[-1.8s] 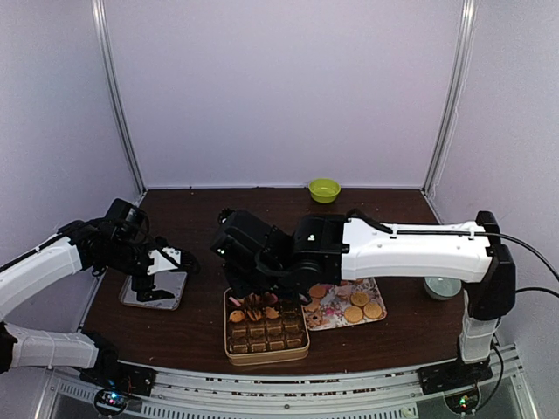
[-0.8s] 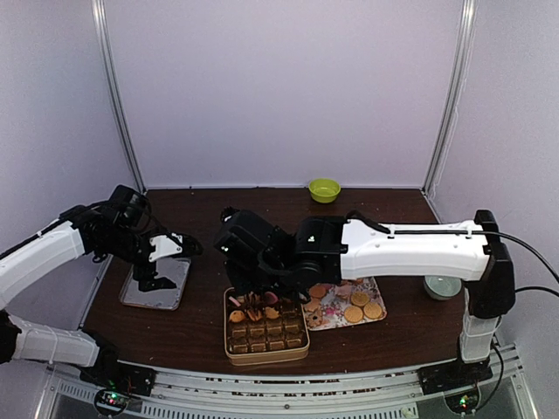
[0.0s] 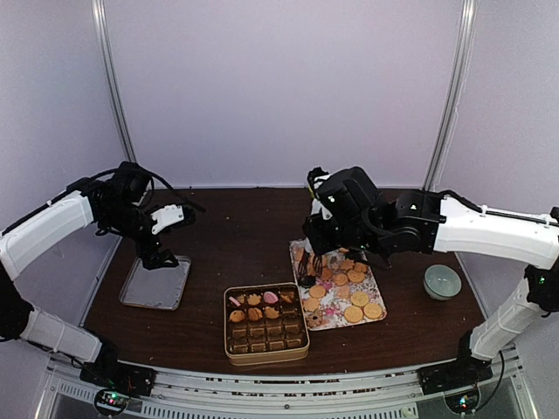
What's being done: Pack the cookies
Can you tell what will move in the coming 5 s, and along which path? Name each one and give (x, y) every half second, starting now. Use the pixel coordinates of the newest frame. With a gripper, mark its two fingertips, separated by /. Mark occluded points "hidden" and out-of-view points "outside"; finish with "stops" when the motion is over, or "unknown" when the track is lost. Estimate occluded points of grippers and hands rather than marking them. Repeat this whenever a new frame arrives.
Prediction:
white-handled tongs: (313, 244) (347, 246) (348, 245) (347, 244) (344, 244) (332, 249) (310, 262) (298, 272) (292, 275) (304, 264) (323, 246)
flower-shaped cookie: (341, 279) (341, 279) (343, 278) (343, 276) (340, 275) (331, 278) (314, 290) (302, 301) (293, 307) stops
robot's left gripper: (170, 234)/(176, 264) (145, 209)/(160, 232) (149, 213)/(164, 235) (151, 214)/(164, 236) (149, 212)/(162, 235) (148, 214)/(161, 237) stops
robot's right gripper: (304, 228)/(318, 224) (339, 223)/(356, 218) (337, 222)/(349, 219) (335, 229)/(345, 226) (334, 226)/(344, 223) (334, 216)/(344, 212) (298, 253)/(307, 246) (286, 254)/(295, 247) (283, 257)/(294, 248) (299, 233)/(310, 226) (319, 224)/(329, 219)

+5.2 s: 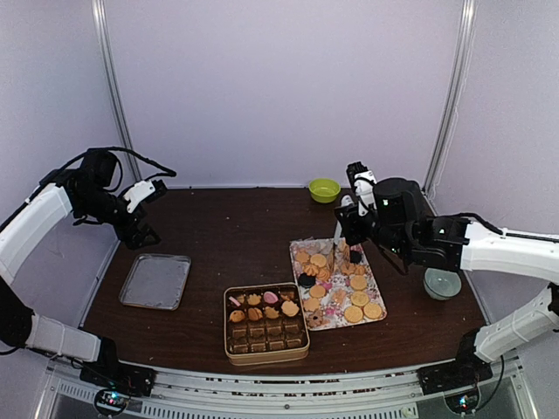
white-handled tongs: (342, 233) (344, 228) (347, 234) (345, 234) (315, 236) (245, 287) (222, 296) (220, 298) (222, 295) (228, 297) (236, 294)
leaf-shaped cookie: (348, 268) (348, 268) (345, 266) (343, 268) (312, 276) (257, 319) (234, 322) (236, 326) (237, 326) stops
robot's left gripper: (146, 216)/(158, 241) (145, 215)/(157, 241) (145, 215)/(157, 241) (144, 215)/(157, 241) (144, 217)/(156, 242) (143, 223)/(155, 249) stops
robot's right gripper: (336, 211)/(347, 207) (339, 205)/(350, 202) (340, 213)/(351, 210) (341, 213)/(351, 210) (311, 212)/(321, 206) (229, 272)/(238, 262) (203, 279)/(213, 268) (201, 282)/(211, 269) (204, 278)/(213, 267) (212, 279)/(221, 269) (223, 277)/(230, 268)

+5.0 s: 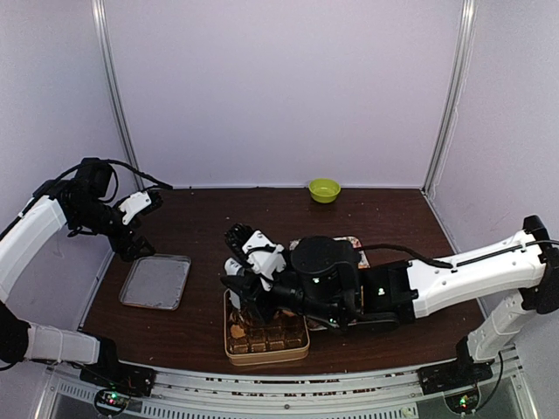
white-handled tongs: (236, 294) (291, 261) (290, 273) (290, 268) (303, 245) (317, 231) (321, 251) (317, 253) (324, 257) (329, 259) (329, 255)
round tan cookie: hidden (317, 292) (317, 292) (317, 292) (317, 292) (317, 292) (317, 292) (318, 291) (323, 290) (327, 289) (328, 286)
robot's right gripper: (223, 277)/(230, 268) (282, 243)/(290, 237) (280, 253)/(288, 247) (271, 254)/(279, 248) (271, 251)/(279, 244) (316, 210)/(329, 205) (313, 228)/(325, 223) (311, 233)/(322, 229) (315, 236)/(326, 232) (323, 239)/(335, 235) (324, 237)/(334, 232)

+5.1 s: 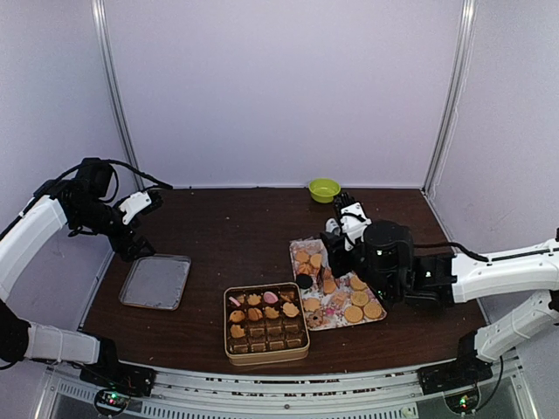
white-handled tongs: (329, 255) (260, 283) (244, 302) (244, 303) (273, 291) (323, 344) (350, 378) (356, 387) (356, 387) (352, 379) (337, 348)
round tan cookie: (328, 285) (268, 311) (257, 328) stops
robot's left gripper: (140, 226)/(153, 252) (140, 226)/(153, 252) (139, 226)/(153, 252) (139, 226)/(153, 252) (139, 226)/(153, 252) (144, 228)/(156, 254) (190, 247)/(193, 271) (221, 254)/(222, 275) (218, 258)/(219, 281) (205, 246)/(207, 272) (196, 239)/(197, 267)
robot's right gripper: (322, 235)/(332, 230) (249, 262)/(260, 252) (228, 286)/(237, 275) (225, 287)/(239, 272) (274, 245)/(284, 237) (284, 246)/(291, 242) (314, 296)/(324, 286) (328, 362)/(333, 345) (315, 389)/(314, 373) (317, 391)/(317, 389) (315, 352)/(315, 352)

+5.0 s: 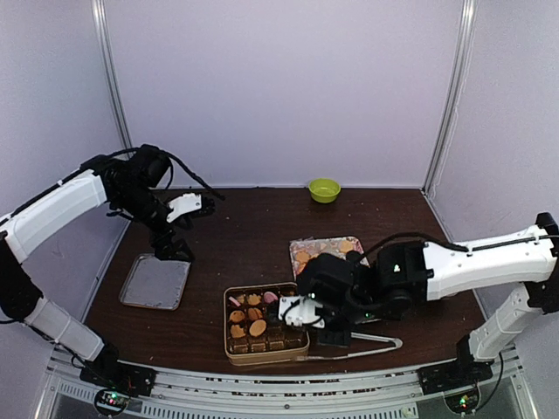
white-handled tongs: (336, 346) (271, 282) (254, 272) (252, 274) (259, 211) (268, 143) (274, 119) (276, 123) (274, 137) (290, 201) (285, 260)
robot's left gripper: (191, 228)/(193, 259) (173, 220)/(166, 260) (195, 244)/(187, 267) (207, 256)/(205, 261) (212, 250)/(212, 250) (216, 128)/(216, 128) (223, 129)/(223, 129) (220, 130)/(220, 130) (220, 141)/(218, 141) (198, 189)/(203, 200) (187, 235)/(191, 251)
robot's right gripper: (308, 328)/(308, 328) (238, 242)/(238, 242) (224, 233)/(224, 233) (222, 235)/(222, 235) (236, 223)/(269, 199) (322, 154)/(344, 159) (292, 130)/(302, 139) (291, 111)/(291, 119) (287, 120)/(288, 125) (295, 191)/(301, 190) (274, 270)/(282, 262)

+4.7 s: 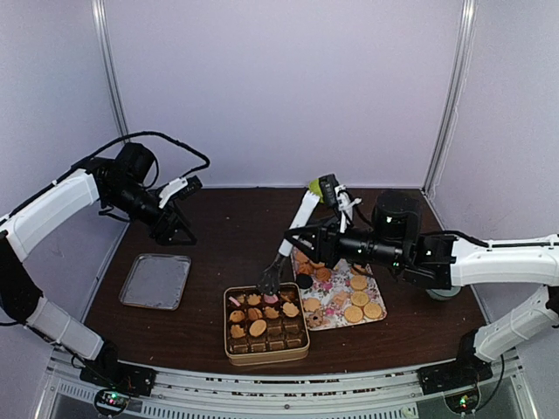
white-handled tongs: (289, 242) (282, 272) (305, 257) (317, 253) (316, 264) (318, 258) (319, 250) (289, 267) (275, 281) (273, 281) (268, 287)
round tan cookie: (312, 305) (312, 305) (312, 305) (312, 304) (312, 303) (310, 296) (308, 288) (285, 305) (278, 319) (275, 325) (274, 328)
robot's left gripper: (190, 226)/(195, 241) (187, 237)/(190, 253) (185, 239)/(189, 254) (185, 242)/(188, 257) stops
robot's right gripper: (285, 234)/(292, 229) (270, 277)/(279, 267) (295, 250)/(307, 242) (315, 251)/(327, 245) (310, 261)/(322, 255) (313, 262)/(322, 259) (322, 248)/(330, 245) (275, 263)/(283, 257) (266, 280)/(273, 273) (262, 280)/(273, 270) (256, 288)/(265, 279)

